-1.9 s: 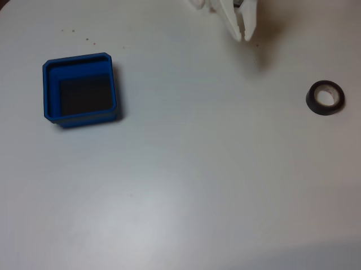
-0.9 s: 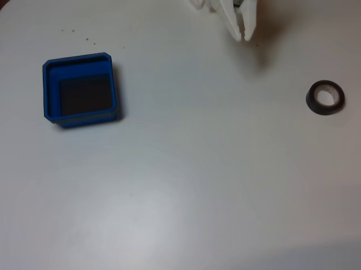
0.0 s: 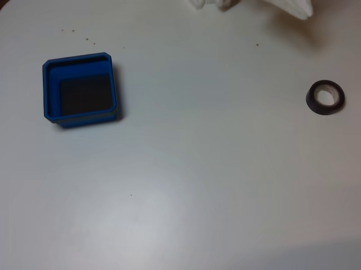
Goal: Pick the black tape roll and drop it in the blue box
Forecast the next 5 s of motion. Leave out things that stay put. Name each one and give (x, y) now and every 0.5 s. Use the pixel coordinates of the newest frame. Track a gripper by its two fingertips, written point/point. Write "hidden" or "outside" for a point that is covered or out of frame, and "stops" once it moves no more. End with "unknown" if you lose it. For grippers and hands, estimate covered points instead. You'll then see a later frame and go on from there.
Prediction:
white robot gripper: (305, 19)/(311, 15) (310, 25)/(315, 21) (312, 39)/(317, 34) (318, 56)/(323, 52) (311, 74)/(319, 68) (302, 87)/(312, 80) (300, 94)/(316, 86) (303, 97)/(325, 87) (304, 101)/(327, 91) (304, 101)/(324, 93) (304, 101)/(321, 95)

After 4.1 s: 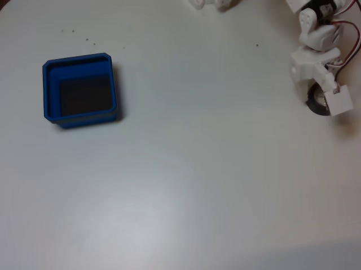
black tape roll: (325, 98) (325, 98) (325, 98) (325, 97) (324, 97) (323, 96) (320, 81) (296, 93) (175, 103) (104, 98) (76, 94)
white robot gripper: (304, 101)/(327, 92) (304, 101)/(323, 93) (304, 101)/(320, 95) (303, 101)/(318, 96) (303, 102)/(317, 97) (302, 103)/(316, 98) (298, 86)/(312, 83) (276, 96)/(287, 94) (159, 92)/(167, 101) (92, 85)/(98, 92) (66, 80)/(72, 86)

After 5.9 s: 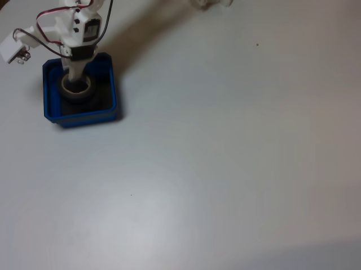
black tape roll: (76, 88) (82, 91) (84, 93) (86, 95) (87, 95) stops
white robot gripper: (67, 76)/(73, 83) (74, 80)/(79, 86) (76, 82)/(81, 88) (79, 83)/(84, 89) (79, 84)/(84, 89) (78, 83)/(86, 92) (66, 72)/(71, 78) (77, 72)/(84, 76) (128, 85)/(138, 88) (180, 96)/(192, 97) (233, 106)/(246, 105)

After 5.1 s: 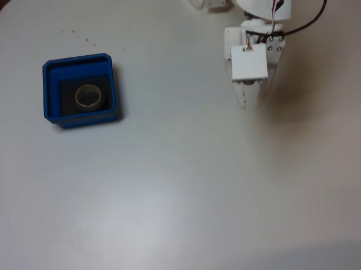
white robot gripper: (244, 109)/(257, 107) (236, 80)/(248, 79) (230, 46)/(242, 45) (224, 31)/(236, 29) (221, 35)/(231, 33) (222, 44)/(231, 43) (225, 56)/(233, 56) (230, 47)/(237, 47) stops

